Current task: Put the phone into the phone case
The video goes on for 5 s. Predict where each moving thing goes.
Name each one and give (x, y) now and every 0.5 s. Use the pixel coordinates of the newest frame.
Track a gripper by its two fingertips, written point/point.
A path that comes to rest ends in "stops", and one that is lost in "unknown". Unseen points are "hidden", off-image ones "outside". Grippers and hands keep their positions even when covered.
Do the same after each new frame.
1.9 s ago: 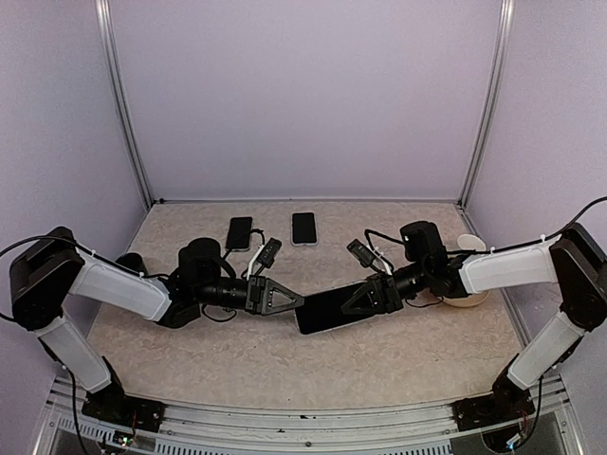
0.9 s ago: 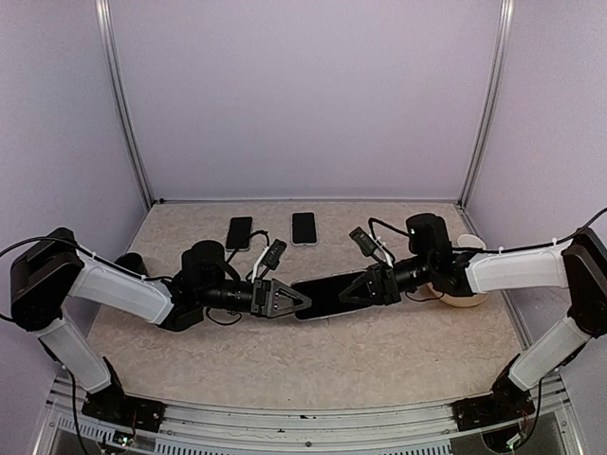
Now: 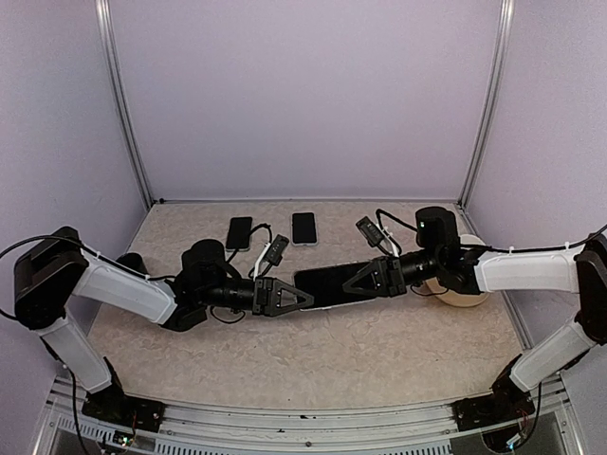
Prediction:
black phone in clear case: (334, 285) (334, 287) (333, 288) (333, 291) (332, 299) (330, 307) (329, 310) (329, 309) (349, 331) (355, 339) (356, 340)
robot's left gripper: (313, 301)/(313, 301) (301, 297)/(309, 299) (272, 257)/(296, 276) (289, 261)/(314, 302) (309, 267)/(326, 315) (317, 258)/(323, 299) (320, 298)/(320, 320) (318, 304)/(319, 311) (324, 305)/(324, 305) (325, 304)/(327, 310) (322, 308)/(336, 328)
robot's right gripper: (345, 287)/(344, 286) (345, 283)/(345, 282) (345, 284)/(345, 283) (342, 293)/(342, 292) (340, 301)/(340, 300) (336, 312)/(336, 311) (338, 310)/(338, 309) (337, 310)/(337, 308) (340, 301)/(341, 295) (344, 290)/(348, 284) (367, 321)/(381, 317)

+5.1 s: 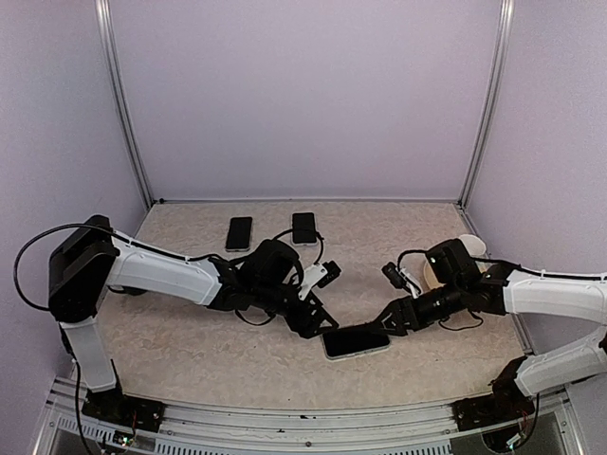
black phone in clear case: (356, 340) (356, 340) (356, 340) (353, 336) (350, 332) (348, 330) (347, 331) (344, 330) (341, 330) (348, 318) (367, 279)
robot's left gripper: (321, 307)/(336, 327) (324, 306)/(342, 325) (322, 317)/(338, 337) (325, 330)/(339, 351) (333, 346)/(346, 368) (291, 315)/(314, 336) (239, 265)/(276, 272) (216, 261)/(255, 264) (206, 258)/(245, 259) stops
robot's right gripper: (371, 328)/(386, 324) (378, 351)/(397, 354) (365, 348)/(384, 354) (347, 324)/(371, 329) (334, 302)/(358, 305) (341, 313)/(374, 308) (325, 336)/(361, 328) (320, 339)/(358, 329) (323, 334)/(352, 327) (332, 321)/(360, 315) (361, 270)/(387, 268)

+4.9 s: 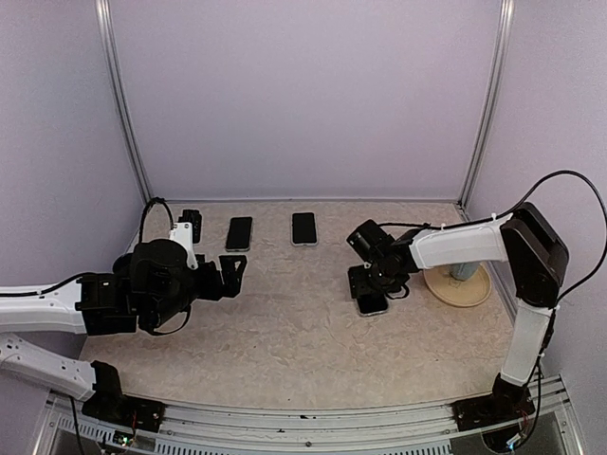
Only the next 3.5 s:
black phone in clear case: (368, 291) (366, 249) (364, 223) stops
robot's left gripper: (205, 258)/(244, 259) (204, 259)/(245, 259) (207, 262)/(247, 262) (206, 263)/(247, 264) (206, 262)/(247, 263) (191, 245)/(233, 244) (173, 225)/(214, 224) (159, 212)/(196, 209)
robot's right gripper: (355, 289)/(382, 285) (365, 237)/(388, 235) (355, 221)/(377, 220) (356, 225)/(378, 226) (354, 225)/(382, 226) (370, 215)/(402, 216) (401, 231)/(435, 227) (432, 239)/(465, 233)

